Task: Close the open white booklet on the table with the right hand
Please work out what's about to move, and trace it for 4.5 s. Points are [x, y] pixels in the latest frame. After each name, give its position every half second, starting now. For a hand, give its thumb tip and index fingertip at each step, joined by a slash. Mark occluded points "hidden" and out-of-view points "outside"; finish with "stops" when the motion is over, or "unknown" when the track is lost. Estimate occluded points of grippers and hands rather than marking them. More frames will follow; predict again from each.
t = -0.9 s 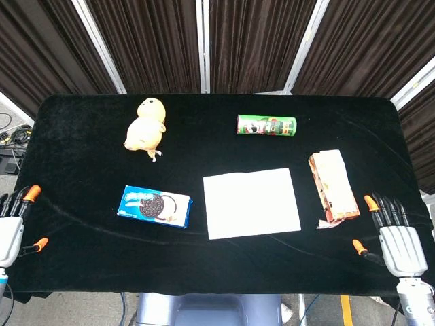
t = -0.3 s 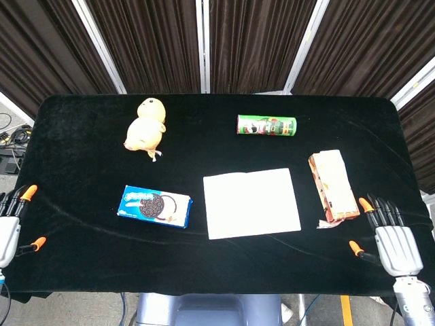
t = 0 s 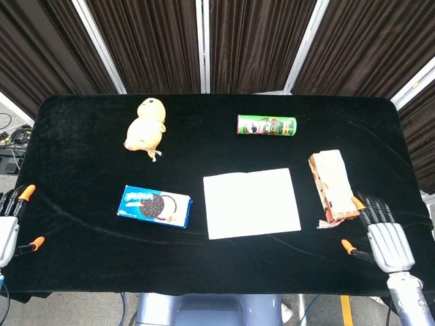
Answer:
white booklet: [250, 203] [250, 203] [250, 203] [250, 203] [250, 203] [251, 202] [257, 195] [275, 185] [277, 188] [277, 188]
left robot hand: [43, 238]/[33, 186] [41, 238]/[30, 186] [39, 237]/[27, 186] [38, 236]/[25, 185] [37, 234]/[24, 183] [38, 234]/[26, 183] [39, 234]/[27, 184] [42, 235]/[31, 184] [46, 235]/[36, 184] [50, 234]/[41, 183]
right robot hand: [343, 241]/[353, 198] [282, 264]/[277, 216] [255, 259]/[251, 214] [242, 251]/[240, 208] [236, 244]/[236, 203] [233, 237]/[236, 197] [239, 228]/[246, 189] [268, 213]/[279, 175] [300, 214]/[315, 180] [313, 238]/[317, 198]

